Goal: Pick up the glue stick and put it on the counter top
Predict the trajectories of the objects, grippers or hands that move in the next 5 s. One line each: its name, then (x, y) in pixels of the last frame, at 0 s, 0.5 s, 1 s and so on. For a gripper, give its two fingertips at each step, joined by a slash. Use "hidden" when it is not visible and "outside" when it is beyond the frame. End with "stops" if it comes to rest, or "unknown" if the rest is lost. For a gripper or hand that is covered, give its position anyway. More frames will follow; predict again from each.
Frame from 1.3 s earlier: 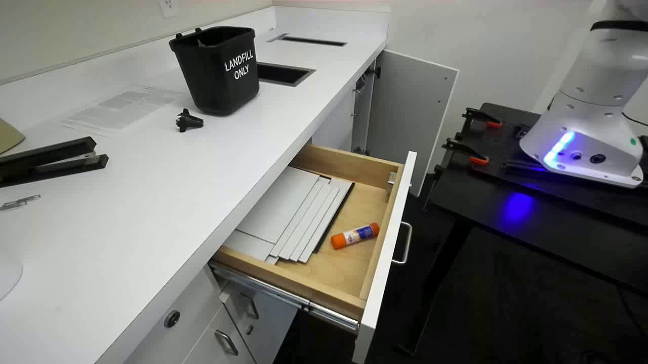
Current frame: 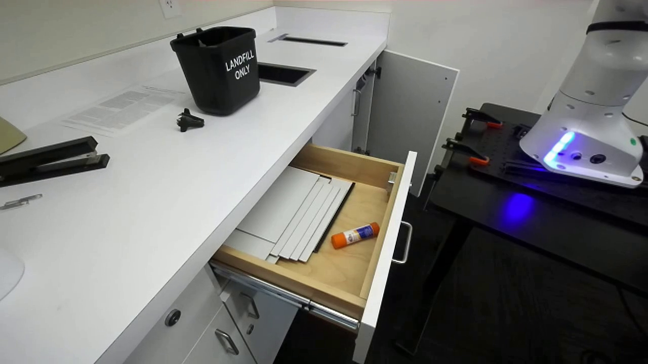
gripper: outside outside (425, 17)/(458, 27) (393, 107)/(424, 127) (383, 124)/(412, 145) (375, 140)/(403, 164) (357, 170)/(379, 198) (350, 180)/(370, 208) (346, 196)/(360, 218) (346, 212)/(360, 236) (340, 218)/(352, 240)

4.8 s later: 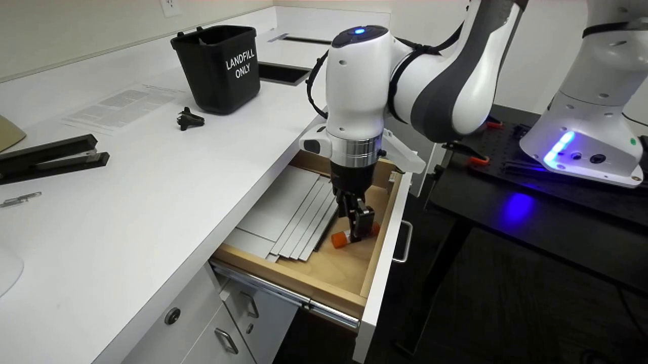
orange glue stick: (355, 236) (355, 236) (342, 215) (326, 190) (310, 165) (302, 158) (255, 105) (233, 90) (226, 92) (216, 123) (202, 146)
gripper: (342, 216)/(355, 239) (340, 222)/(350, 242) (342, 232)/(346, 241) (325, 215)/(331, 226) (292, 161)/(298, 175) (292, 164)/(299, 178) (232, 96)/(236, 109) (220, 92)/(224, 104) (211, 93)/(214, 105) (203, 125)/(206, 135) (191, 146)/(192, 156)

